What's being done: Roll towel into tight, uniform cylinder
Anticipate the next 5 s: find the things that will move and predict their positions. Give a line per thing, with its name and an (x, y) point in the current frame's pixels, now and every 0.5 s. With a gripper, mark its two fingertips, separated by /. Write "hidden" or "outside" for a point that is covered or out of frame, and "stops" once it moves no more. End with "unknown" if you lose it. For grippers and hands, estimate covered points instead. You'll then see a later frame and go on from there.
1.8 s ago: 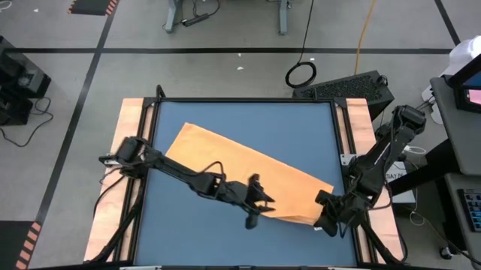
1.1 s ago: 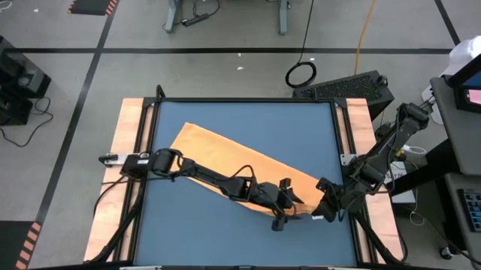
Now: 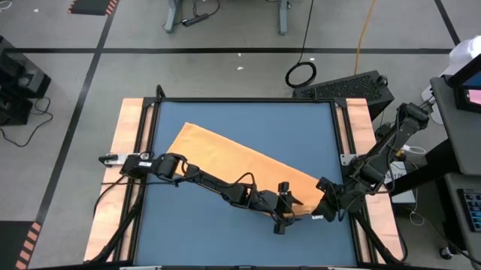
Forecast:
robot's left gripper: (304, 204)/(303, 219) (302, 207)/(301, 216) (302, 209)/(302, 209) (292, 204)/(292, 204) (282, 198)/(282, 198) (280, 195)/(280, 195) (279, 196)/(279, 196) (280, 194)/(280, 194) (280, 191)/(280, 192) (281, 185)/(281, 185) (281, 186)/(281, 186)
robot's right gripper: (313, 214)/(313, 214) (312, 215)/(312, 215) (310, 214)/(310, 214) (308, 215)/(309, 209) (305, 216)/(305, 200) (289, 217)/(292, 200) (283, 213)/(287, 196) (285, 207)/(289, 195) (295, 203)/(298, 195) (294, 204)/(297, 196) (290, 201)/(292, 195)

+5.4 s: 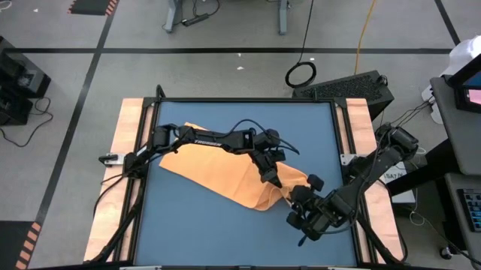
robot's left gripper: (281, 186)/(281, 186) (281, 187)/(281, 187) (281, 191)/(281, 191) (287, 196)/(286, 198) (287, 201)/(287, 202) (289, 198)/(289, 198) (288, 202)/(288, 202) (287, 195)/(287, 195) (287, 183)/(287, 183) (288, 184)/(288, 184) (287, 210)/(287, 210)
robot's right gripper: (287, 198)/(290, 194) (286, 198)/(291, 192) (290, 199)/(290, 199) (292, 202)/(292, 202) (295, 205)/(295, 205) (297, 206)/(297, 206) (298, 205)/(298, 204) (298, 210)/(298, 210) (299, 213)/(299, 213) (297, 213)/(298, 213) (296, 210)/(296, 209)

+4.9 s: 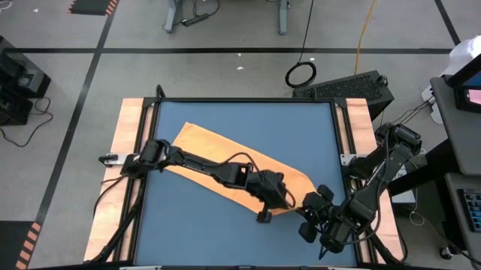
robot's left gripper: (288, 207)/(288, 207) (288, 208)/(288, 208) (288, 206)/(288, 206) (289, 202)/(289, 202) (288, 206)/(288, 207) (281, 209)/(280, 212) (278, 199)/(276, 202) (280, 222)/(277, 225) (275, 239)/(268, 248) (278, 225)/(271, 234) (288, 230)/(282, 236)
robot's right gripper: (296, 210)/(296, 210) (297, 209)/(297, 209) (295, 208)/(297, 204) (306, 220)/(309, 212) (307, 246)/(310, 243) (314, 259)/(317, 255) (310, 243)/(312, 239) (307, 225)/(309, 221) (297, 241)/(301, 238) (295, 238)/(301, 232) (305, 241)/(310, 235)

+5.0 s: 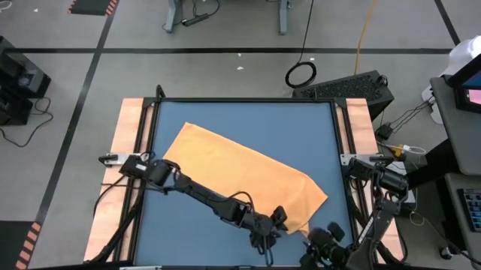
orange towel: (243, 176) (243, 176) (242, 175) (240, 174) (240, 176) (240, 177) (240, 178) (240, 178) (240, 178) (240, 178) (243, 188)
robot's left gripper: (288, 230)/(282, 236) (292, 221)/(288, 224) (300, 200)/(300, 200) (288, 199)/(288, 200) (281, 209)/(281, 210) (277, 217)/(277, 217) (275, 214)/(275, 214) (278, 213)/(278, 213) (263, 210)/(263, 214) (215, 170)/(217, 175) (208, 151)/(208, 152)
robot's right gripper: (305, 241)/(310, 235) (303, 237)/(308, 232) (309, 225)/(309, 225) (292, 238)/(292, 237) (308, 252)/(312, 244) (308, 213)/(309, 205) (316, 221)/(318, 211) (317, 211)/(319, 203) (319, 208)/(319, 207) (318, 212)/(318, 212) (321, 227)/(321, 227)

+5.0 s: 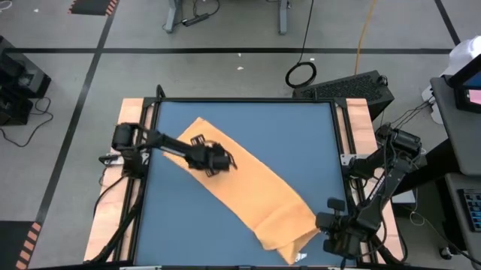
orange towel: (243, 188) (242, 178) stops
robot's left gripper: (208, 151)/(208, 152) (215, 131)/(215, 132) (237, 170)/(237, 170) (246, 229)/(244, 238) (254, 245)/(251, 248) (255, 238)/(250, 244) (258, 234)/(258, 235) (264, 231)/(264, 232) stops
robot's right gripper: (321, 227)/(321, 227) (311, 225)/(311, 224) (309, 221)/(309, 220) (313, 230)/(316, 222) (305, 244)/(306, 236) (291, 265)/(290, 257) outside/(279, 268) (272, 264)/(272, 256) (275, 264)/(275, 259) (271, 255)/(271, 254) (267, 259)/(267, 259)

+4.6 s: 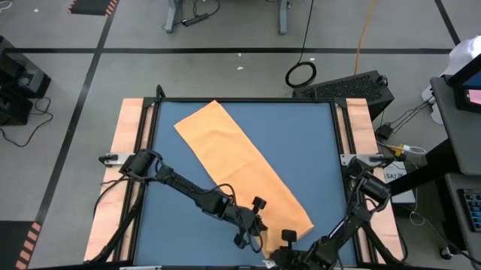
robot's left gripper: (268, 229)/(268, 229) (264, 230)/(264, 230) (260, 240)/(259, 242) (259, 247)/(255, 253) (264, 251)/(261, 256) (270, 242)/(268, 246) (269, 246)/(267, 250) stops
robot's right gripper: (270, 256)/(270, 255) (267, 259)/(267, 259) (268, 258)/(268, 258) (269, 259)/(269, 259) (269, 259)/(269, 259) (268, 259)/(268, 259) (269, 260)/(269, 260) (273, 262)/(273, 261) (272, 263)/(273, 255) outside/(272, 266) (273, 265)/(273, 261)

